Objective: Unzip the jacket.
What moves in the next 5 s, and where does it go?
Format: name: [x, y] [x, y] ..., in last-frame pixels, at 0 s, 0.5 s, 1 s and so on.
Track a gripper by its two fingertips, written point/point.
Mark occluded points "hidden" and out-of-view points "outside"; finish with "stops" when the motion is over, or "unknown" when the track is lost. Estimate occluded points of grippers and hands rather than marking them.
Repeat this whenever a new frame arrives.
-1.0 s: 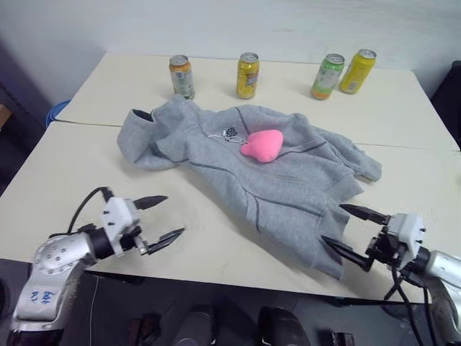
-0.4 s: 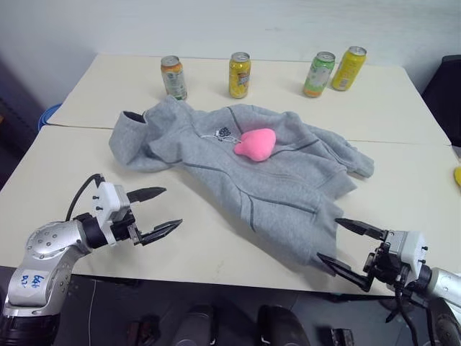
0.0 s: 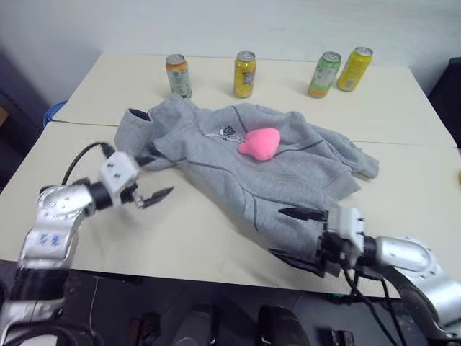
gray hooded jacket: [251, 172] [249, 171] [246, 173] [252, 199] [257, 226] [258, 241] [251, 238] [245, 237] [241, 235] [239, 232] [238, 230]
pink plush zipper charm: [261, 143] [259, 143] [259, 153] [262, 174] [265, 196] [263, 210] [254, 212] [283, 194] [342, 167] [403, 139] [452, 135]
left gripper: [158, 157]/[174, 187] [186, 146]/[194, 161] [187, 174]/[189, 178] [189, 189]/[191, 208] [191, 204]/[194, 238] [200, 221]/[200, 263] [180, 221]/[180, 256] [170, 222]/[175, 256] [164, 224]/[172, 257] [159, 226]/[169, 257] [153, 226]/[166, 255]
right gripper: [278, 210]/[268, 249] [265, 200]/[254, 222] [284, 223]/[281, 225] [290, 212]/[286, 223] [297, 201]/[292, 220] [286, 192]/[277, 214] [263, 207]/[259, 223] [290, 195]/[287, 202] outside outside outside

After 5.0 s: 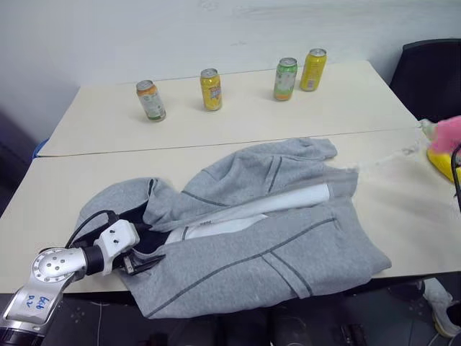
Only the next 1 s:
pink plush zipper charm: [452, 135] [437, 127] [418, 151]
left gripper: [153, 226]/[166, 255] [149, 216]/[166, 241] [136, 205]/[152, 234]
right gripper: outside [439, 133]/[434, 138] [329, 131]/[310, 164]

